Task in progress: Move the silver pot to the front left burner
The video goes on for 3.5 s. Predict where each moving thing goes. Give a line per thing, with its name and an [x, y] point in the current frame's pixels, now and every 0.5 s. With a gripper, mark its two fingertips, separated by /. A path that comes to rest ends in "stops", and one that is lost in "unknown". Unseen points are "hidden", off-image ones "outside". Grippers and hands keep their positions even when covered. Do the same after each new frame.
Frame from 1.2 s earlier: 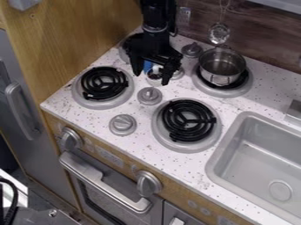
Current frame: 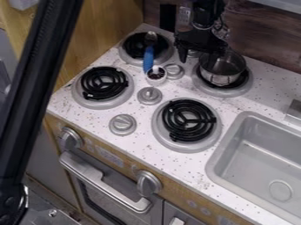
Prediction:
silver pot: [222, 67] [222, 67] [220, 68] [217, 70] [168, 66] [118, 64] [112, 73] [108, 80]
white toy sushi roll: [156, 75] [156, 75] [156, 75] [156, 75] [144, 74] [131, 72] [133, 70] [134, 69]
black robot gripper: [183, 62]/[209, 69] [184, 68]/[210, 73] [191, 75]/[204, 73] [192, 66]/[200, 67] [143, 63]/[149, 64] [93, 65]/[99, 65] [86, 77]/[95, 77] [79, 87]/[92, 87]

